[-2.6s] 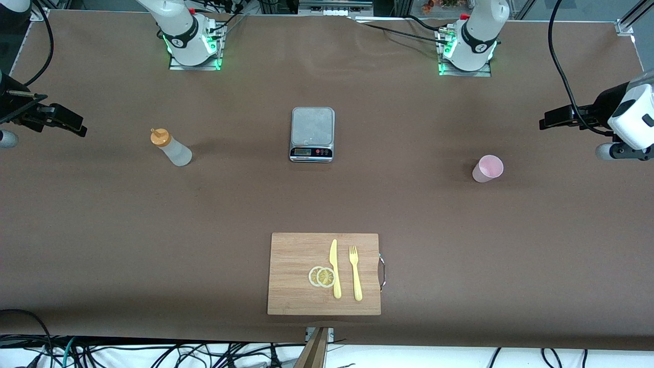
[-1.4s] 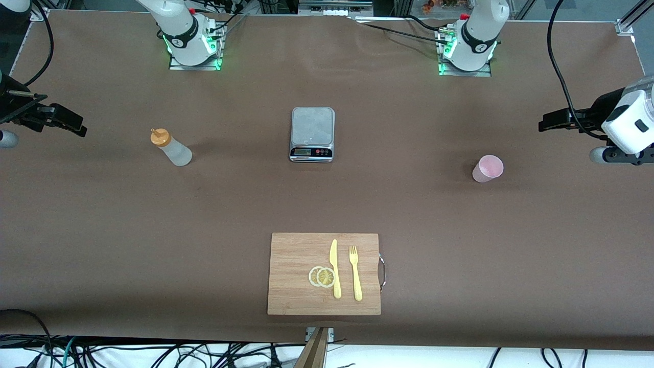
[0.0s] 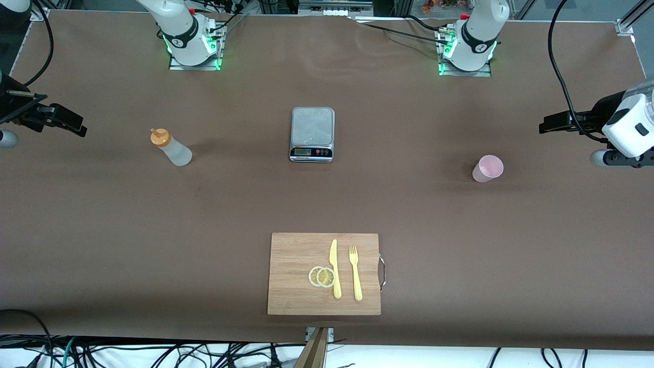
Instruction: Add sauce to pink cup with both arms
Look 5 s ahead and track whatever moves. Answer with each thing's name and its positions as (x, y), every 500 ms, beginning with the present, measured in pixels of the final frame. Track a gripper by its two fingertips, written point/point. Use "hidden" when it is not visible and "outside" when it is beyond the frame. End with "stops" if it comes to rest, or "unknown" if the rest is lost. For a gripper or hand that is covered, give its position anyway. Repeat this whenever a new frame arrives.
pink cup: (487, 169) (487, 169) (487, 169) (487, 169) (487, 169) (487, 169) (487, 169) (487, 169) (487, 169) (489, 171) (472, 176)
robot's left gripper: (542, 128)/(578, 129) (542, 128)/(579, 129) (543, 146)/(578, 147) (532, 174)/(564, 176) (511, 177)/(540, 179) (498, 172)/(526, 175) (495, 171)/(522, 174) (494, 170)/(519, 173) (494, 171)/(514, 172) (499, 172)/(503, 173) (482, 177)/(484, 177)

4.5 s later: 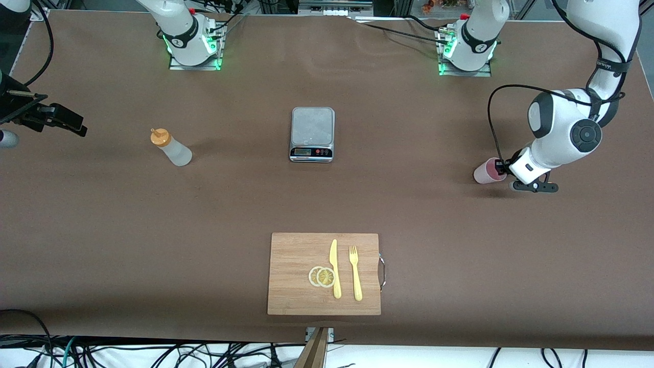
pink cup: (489, 171) (472, 176) (406, 165) hidden (316, 122) (313, 121) (314, 120) stops
robot's left gripper: (499, 172)/(503, 173) (483, 177)/(484, 177) (412, 169)/(414, 169) (352, 136)/(353, 137) (328, 121)/(329, 122) (322, 118)/(323, 118) (313, 122)/(326, 126) (318, 121)/(348, 128) (404, 141)/(441, 142) (500, 137)/(540, 141) (550, 130)/(590, 132)
robot's right gripper: (43, 128)/(83, 133) (43, 128)/(83, 133) (43, 128)/(83, 133) (44, 129)/(83, 133) (60, 141)/(98, 139) (84, 158)/(114, 143) (107, 169)/(117, 142) (138, 174)/(137, 146) (163, 170)/(160, 144) (178, 167)/(173, 142) (186, 158)/(177, 134)

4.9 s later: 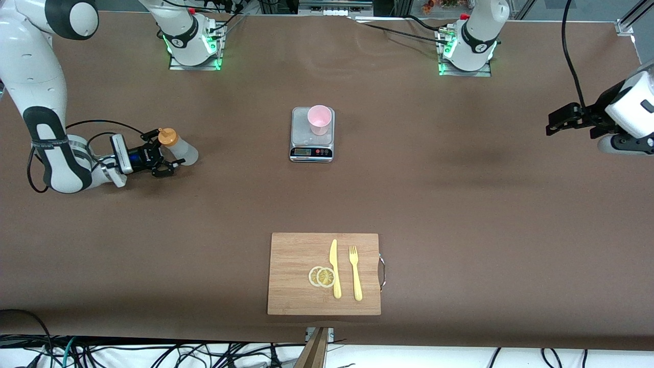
sauce bottle with orange cap: (179, 147) (179, 150) (179, 152) (188, 155) (209, 148) (239, 138) hidden hidden (269, 121) (272, 120) (267, 130)
robot's right gripper: (184, 158)/(176, 135) (193, 156)/(185, 136) (194, 151)/(190, 142) (197, 158)/(193, 150) (209, 152)/(205, 143) (234, 142)/(231, 133) (252, 133)/(251, 123) (261, 127)/(260, 118) (264, 124)/(264, 115) (267, 125)/(267, 116) (267, 135)/(267, 125)

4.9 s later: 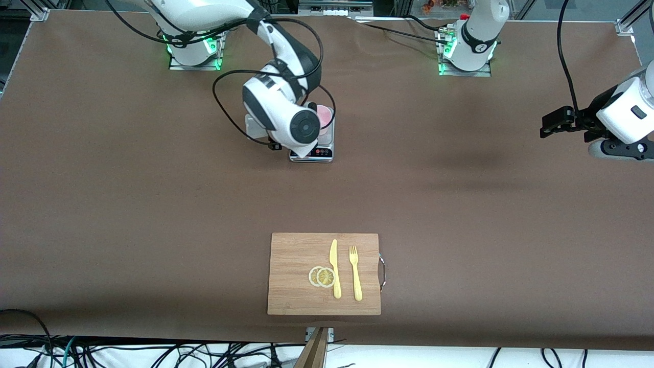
sauce bottle with orange cap: (271, 123) (255, 148) (223, 163) (189, 163) (179, 158) (180, 157) (179, 156) (175, 151) stops
robot's right gripper: (268, 131)/(268, 122) (261, 153)/(259, 143) (232, 170)/(229, 161) (201, 165)/(198, 156) (195, 158)/(192, 150) (196, 158)/(192, 148) (187, 164)/(178, 140) (163, 155)/(152, 132) (142, 167)/(130, 140) (117, 165)/(120, 133) (109, 161)/(130, 135)

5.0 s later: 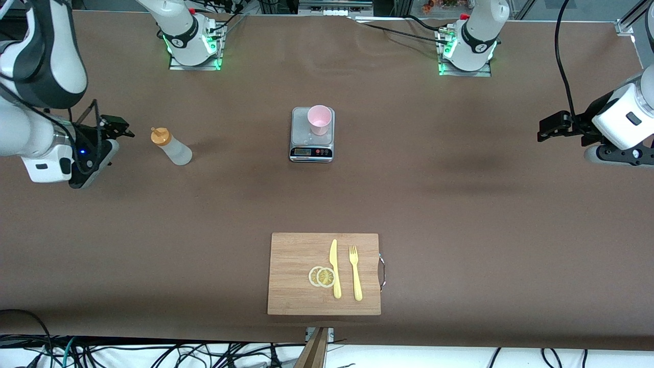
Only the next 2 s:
robot's right gripper: (109, 161)/(130, 135) (101, 150)/(136, 141) (64, 138)/(104, 136) (37, 122)/(78, 125) (40, 131)/(80, 134)

